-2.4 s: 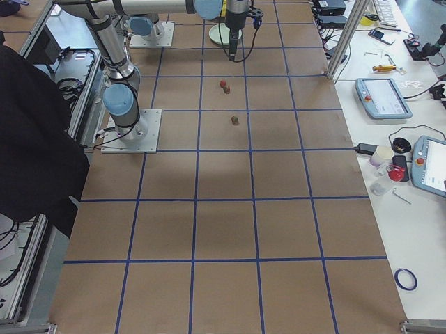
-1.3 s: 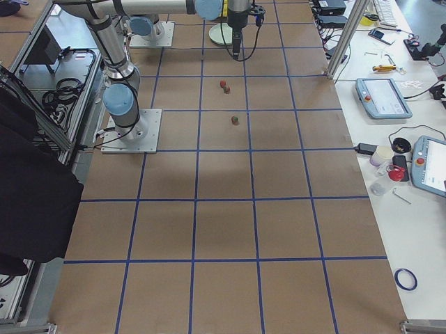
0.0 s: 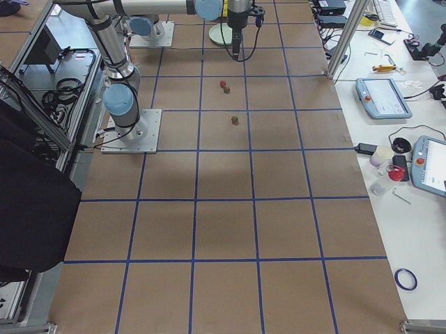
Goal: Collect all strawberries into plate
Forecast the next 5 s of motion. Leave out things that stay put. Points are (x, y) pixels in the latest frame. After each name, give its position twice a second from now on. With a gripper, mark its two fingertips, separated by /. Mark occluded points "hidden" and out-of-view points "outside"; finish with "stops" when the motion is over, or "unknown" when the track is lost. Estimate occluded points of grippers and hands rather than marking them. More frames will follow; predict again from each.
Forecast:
dark strawberry with green top: (235, 120) (235, 120) (235, 120) (235, 120) (235, 120) (235, 120) (235, 120) (237, 118) (239, 113) (243, 93) (241, 83)
robot's right gripper: (236, 46)/(236, 59) (237, 53)/(237, 66) (238, 66)/(239, 78) (238, 87)/(241, 101) (236, 105)/(239, 118) (232, 112)/(235, 126) (233, 115)/(235, 126) (234, 119)/(235, 124) (239, 113)/(240, 117) (243, 93)/(243, 98) (242, 71)/(242, 76)

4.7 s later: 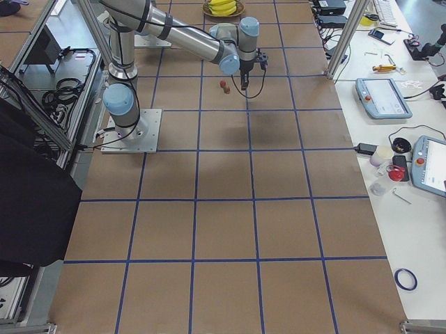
dark strawberry with green top: (244, 87) (239, 80) (235, 74) (230, 68) hidden hidden hidden hidden hidden hidden hidden
robot's right gripper: (243, 86)/(243, 90) (241, 66)/(241, 70) (233, 62)/(233, 66) (228, 62)/(228, 69) (230, 59)/(229, 70) (231, 76)/(228, 87) (232, 85)/(225, 95) (233, 86)/(224, 96) (229, 88)/(223, 96) (227, 90)/(223, 95) (230, 88)/(227, 92)

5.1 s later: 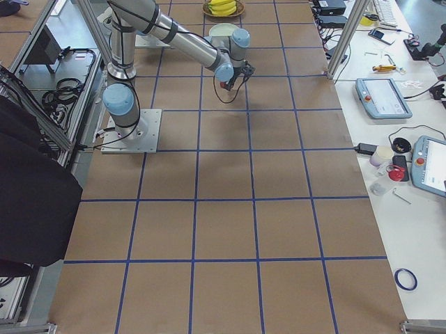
red strawberry with green top: (228, 88) (227, 72) (227, 60) (225, 59) (223, 58) hidden hidden hidden hidden hidden hidden
robot's right gripper: (232, 87)/(229, 91) (235, 68)/(233, 73) (227, 58)/(226, 63) (223, 56)/(222, 61) (224, 52)/(222, 64) (226, 60)/(223, 72) (227, 71)/(223, 82) (223, 78)/(220, 87) (222, 80)/(219, 89) (221, 82)/(219, 90) (222, 84)/(221, 87)

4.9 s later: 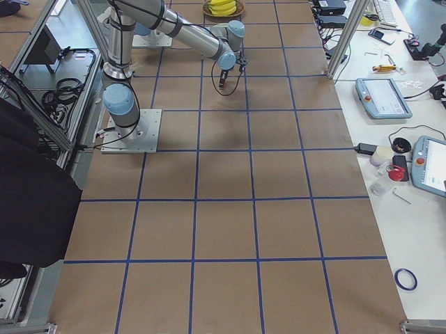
bright red strawberry: (222, 84) hidden hidden (224, 63) stops
robot's left gripper: outside outside outside outside outside outside outside outside/(236, 4) (233, 10)/(236, 20) (235, 23)/(238, 33) (231, 36)/(233, 46)
robot's right gripper: (222, 84)/(221, 88) (230, 72)/(229, 76) (231, 53)/(229, 58) (223, 56)/(221, 61) (225, 51)/(220, 63) (239, 46)/(234, 58) (246, 45)/(241, 58) (247, 59)/(247, 72) (230, 55)/(229, 68) (235, 42)/(235, 56) (244, 45)/(245, 58)

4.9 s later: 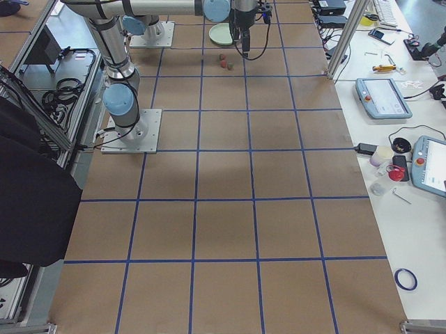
red strawberry with green top: (222, 57) (222, 57) (222, 57) (222, 57) (222, 57) (222, 57) (222, 55) (222, 49) (220, 39) (219, 29) (218, 29)
robot's left gripper: (231, 34)/(234, 44) (222, 44)/(225, 54) (221, 48)/(222, 58) (223, 47)/(223, 57) (221, 50)/(221, 59) (221, 52)/(220, 60) (221, 55)/(221, 59) (222, 46)/(222, 50) (222, 28)/(222, 31) (219, 28)/(218, 31) (222, 26)/(222, 34)

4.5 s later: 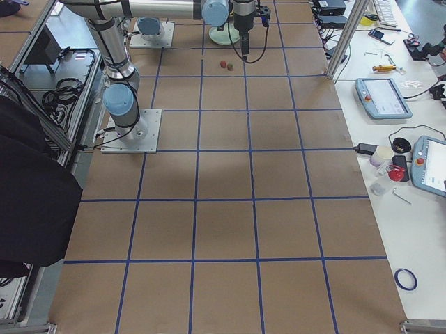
dark strawberry with green top: (230, 67) (230, 67) (230, 67) (230, 67) (230, 67) (231, 66) (233, 62) (233, 50) (226, 41) (219, 32) (218, 36)
robot's left gripper: (218, 28)/(218, 31) (223, 26)/(223, 34) (231, 37)/(230, 47) (236, 52)/(236, 62) (232, 61)/(233, 70) (233, 64)/(233, 70) (234, 64)/(234, 67) (238, 47)/(238, 50) (231, 29)/(230, 32) (222, 29)/(221, 32) (228, 25)/(227, 35)

